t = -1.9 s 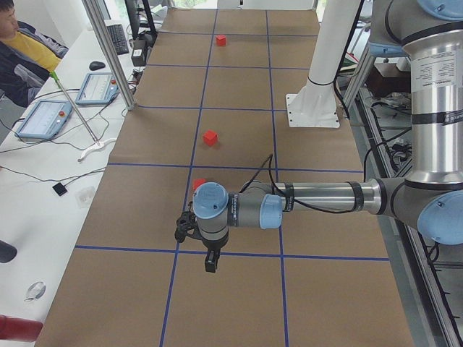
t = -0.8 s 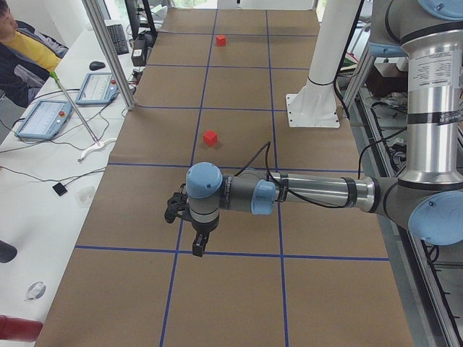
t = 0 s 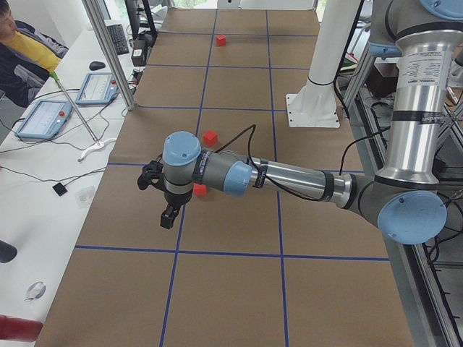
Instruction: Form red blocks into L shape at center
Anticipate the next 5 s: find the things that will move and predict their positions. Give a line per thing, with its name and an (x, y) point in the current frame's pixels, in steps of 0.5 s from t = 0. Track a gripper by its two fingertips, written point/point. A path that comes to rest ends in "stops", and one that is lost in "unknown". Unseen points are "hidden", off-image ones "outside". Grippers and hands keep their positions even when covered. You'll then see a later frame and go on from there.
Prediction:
red cube: (221, 40) (221, 40) (221, 40) (221, 40) (220, 41) (220, 41) (220, 45) (223, 57) (227, 70) (234, 92) (238, 103)
robot's right gripper: (230, 3)/outside (228, 15)/(224, 10) (222, 28)/(218, 22) (219, 37)/(214, 31) (221, 40)/(217, 34) (222, 42)/(219, 38) (217, 42)/(215, 38) (217, 49)/(216, 46) (225, 73)/(226, 68) (233, 97)/(234, 92) (236, 106)/(236, 100)

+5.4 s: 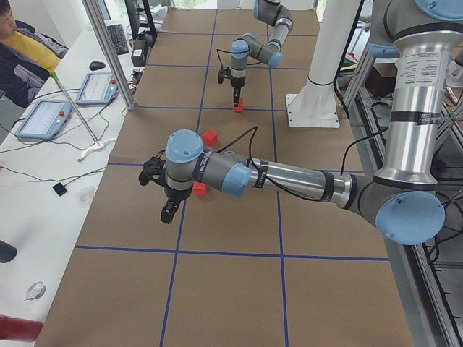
red cube: (210, 137) (210, 137) (210, 137) (210, 137) (210, 137) (210, 137) (210, 137) (210, 137) (210, 138) (210, 137) (211, 128)
robot's left gripper: (169, 219)/(181, 197) (169, 220)/(181, 198) (169, 220)/(181, 198) (167, 212)/(181, 191) (178, 173)/(190, 156) (197, 142)/(207, 127) (203, 139)/(213, 126) (204, 139)/(213, 127) (204, 141)/(212, 130) (206, 142)/(214, 132) (208, 131)/(212, 124)
robot's right gripper: (236, 107)/(237, 101) (236, 107)/(237, 101) (236, 109)/(237, 99) (225, 98)/(226, 88) (199, 62)/(200, 54) (199, 32)/(198, 25) (212, 20)/(210, 14) stops

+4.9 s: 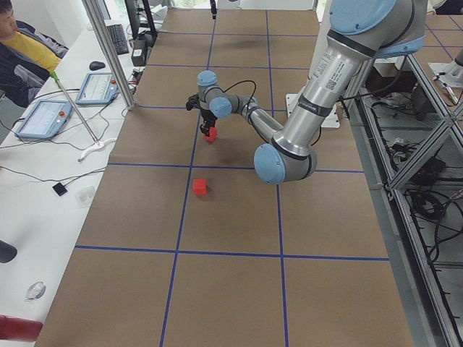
red cube: (210, 134) (216, 113) (220, 105) (225, 104) (228, 103) stops
robot's left gripper: (208, 136)/(213, 130) (213, 115)/(216, 108) (224, 103)/(225, 96) (228, 103)/(228, 97) (228, 105)/(228, 98) stops

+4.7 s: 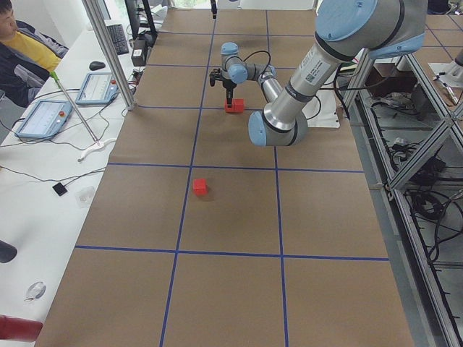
robot's left gripper: (230, 107)/(230, 101) (230, 107)/(230, 101) (229, 108)/(230, 98) (226, 102)/(228, 91) (217, 121)/(223, 109) (200, 167)/(209, 153) (197, 188)/(207, 173) (195, 190)/(200, 173) (190, 190)/(193, 173) (192, 190)/(195, 174) (195, 191)/(198, 175)

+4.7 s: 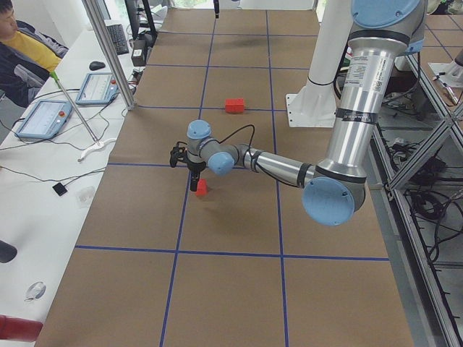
red cube: (200, 187) (200, 187) (200, 187) (197, 177) (194, 165) (196, 144) (200, 123) (210, 121) (220, 118) (224, 115) (225, 111)
robot's left gripper: (194, 190)/(197, 174) (196, 191)/(199, 175) (198, 191)/(201, 177) (200, 191)/(202, 181) (194, 171)/(197, 162) (190, 137)/(194, 128) (198, 128)/(203, 120) (205, 122)/(212, 116) (212, 122)/(221, 116) (227, 116)/(236, 111) (221, 109)/(232, 108)

